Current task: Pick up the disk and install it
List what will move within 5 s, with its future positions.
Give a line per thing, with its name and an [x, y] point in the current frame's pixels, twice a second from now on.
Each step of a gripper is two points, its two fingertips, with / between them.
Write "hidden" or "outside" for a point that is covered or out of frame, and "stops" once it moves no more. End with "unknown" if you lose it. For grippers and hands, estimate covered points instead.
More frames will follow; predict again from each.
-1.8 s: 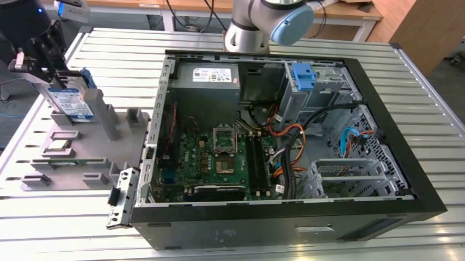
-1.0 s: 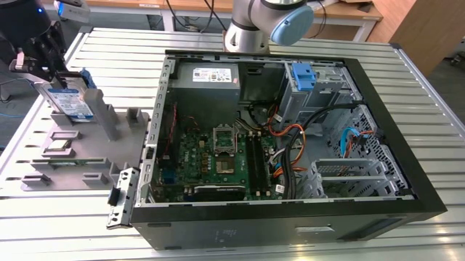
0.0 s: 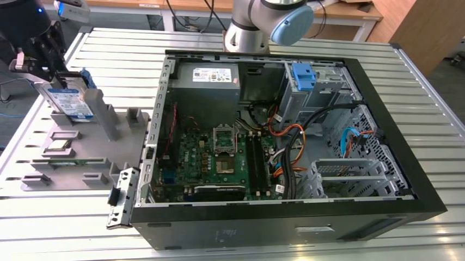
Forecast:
hard disk in blue caddy: [71, 99] [70, 97] [68, 92] [65, 87] [64, 85] [63, 85] [63, 85] [62, 82] [60, 80] [59, 77] [56, 72]
gripper: [66, 84]/[61, 93] [64, 81]/[60, 90] [61, 76]/[56, 85] [57, 70]/[52, 79] [55, 67]/[51, 77] [55, 67]/[50, 77] [55, 67]/[50, 77] [55, 67]/[50, 77] [54, 65]/[49, 74] [50, 59]/[45, 69] [46, 53]/[41, 62]

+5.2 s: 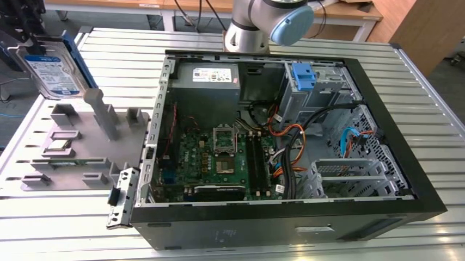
hard disk in blue caddy: [54, 70] [52, 64] [50, 60] [48, 56] [47, 54] [47, 54] [46, 53] [45, 52] [44, 49] [42, 47] [41, 44]
gripper: [44, 50]/[39, 60] [41, 44]/[35, 54] [38, 39]/[32, 49] [34, 35]/[28, 44] [33, 33]/[27, 42] [33, 33]/[27, 42] [33, 32]/[27, 42] [32, 30]/[26, 40] [30, 27]/[23, 37] [28, 24]/[21, 34] [26, 22]/[20, 31]

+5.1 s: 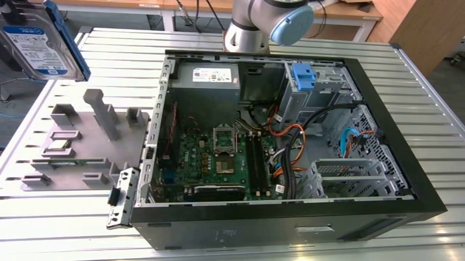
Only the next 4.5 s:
hard disk in blue caddy: [41, 44] [40, 43] [40, 43] [39, 41] [38, 39] [37, 38] [37, 37] stops
gripper: [26, 22]/[20, 31] [26, 22]/[19, 31] [26, 21]/[19, 30] [24, 18]/[17, 28] [23, 16]/[16, 26] [22, 15]/[15, 24] [22, 15]/[15, 24] [21, 14]/[14, 23] [21, 12]/[13, 21] [19, 10]/[12, 20]

